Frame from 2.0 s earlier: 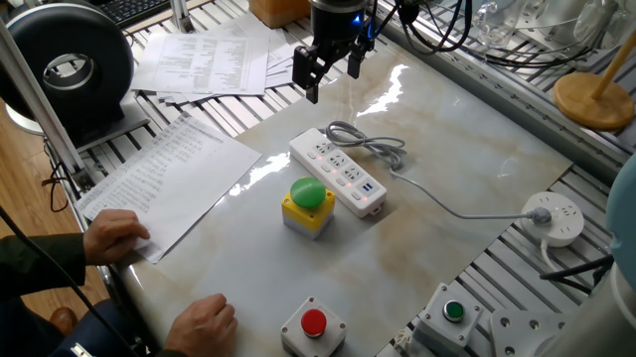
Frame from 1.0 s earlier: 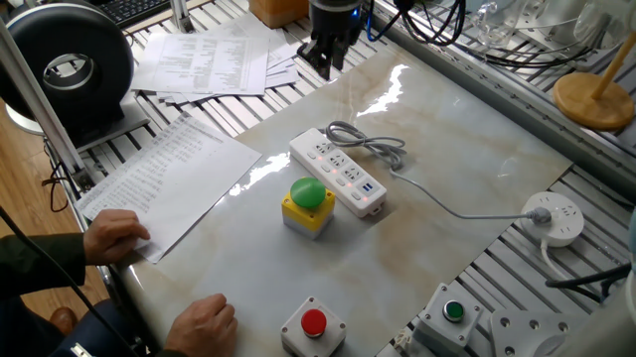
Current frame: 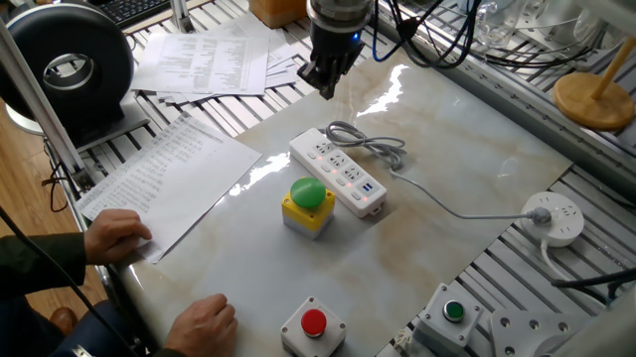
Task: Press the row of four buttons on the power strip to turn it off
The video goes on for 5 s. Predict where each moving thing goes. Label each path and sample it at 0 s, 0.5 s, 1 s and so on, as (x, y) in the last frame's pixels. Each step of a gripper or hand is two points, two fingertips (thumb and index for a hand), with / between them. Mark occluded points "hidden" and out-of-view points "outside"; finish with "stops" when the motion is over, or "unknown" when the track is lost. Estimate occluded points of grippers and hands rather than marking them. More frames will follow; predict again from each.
hand on the left: (137, 243)/(151, 238) (137, 243)/(152, 238) (137, 243)/(152, 238) (134, 247)/(150, 236) outside outside outside (158, 223)/(161, 213) stops
hand on the right: (198, 304)/(224, 297) (198, 304)/(224, 297) (200, 303)/(227, 295) (202, 300)/(222, 295) (202, 300)/(222, 295) (248, 267)/(271, 266) (294, 234)/(320, 238) (341, 201)/(369, 210) (344, 199)/(367, 204) (344, 198)/(366, 204) (332, 193)/(357, 197)
gripper: (323, 97)/(324, 96) (332, 90)/(332, 90) (331, 89)/(331, 89) (321, 89)/(321, 89) (315, 104)/(315, 104) (308, 125)/(309, 124) (306, 145)/(306, 145) (305, 154)/(305, 153) (305, 156)/(306, 155) (309, 155)/(309, 155) (313, 149)/(314, 149)

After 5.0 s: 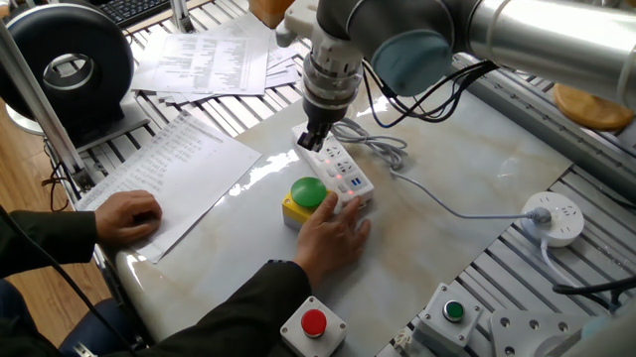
white power strip: (333, 167) (332, 167) (332, 167) (332, 167) (329, 162) (325, 158) (324, 156) stops
hand on the right: (332, 193)/(357, 197) (333, 194)/(357, 197) (333, 194)/(357, 197) (333, 194)/(356, 196) (328, 192)/(350, 192) (324, 189)/(345, 188) (322, 188)/(343, 187) (322, 188)/(343, 187) (322, 188)/(343, 187) (326, 188)/(344, 194) (318, 187)/(338, 188)
gripper: (313, 149)/(314, 149) (313, 150)/(314, 150) (314, 153)/(314, 152) (314, 155)/(314, 155) (323, 150)/(323, 149) (327, 149)/(327, 149) (318, 155)/(318, 154) (312, 159)/(312, 158) (314, 160)/(314, 160) (315, 162)/(315, 161) (319, 155)/(319, 154)

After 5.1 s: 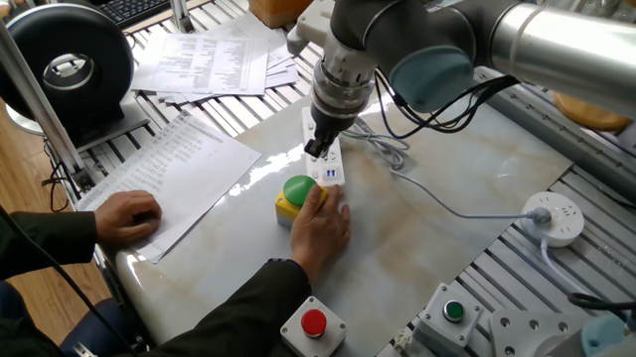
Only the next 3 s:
hand on the right: (316, 186)/(336, 186) (317, 189)/(333, 194) (335, 201)/(346, 201) (350, 205)/(359, 216) stops
gripper: (319, 155)/(319, 154) (312, 160)/(312, 160) (309, 166)/(309, 166) (311, 169)/(311, 168) (311, 171)/(311, 171) (315, 170)/(315, 169) (320, 144)/(320, 144)

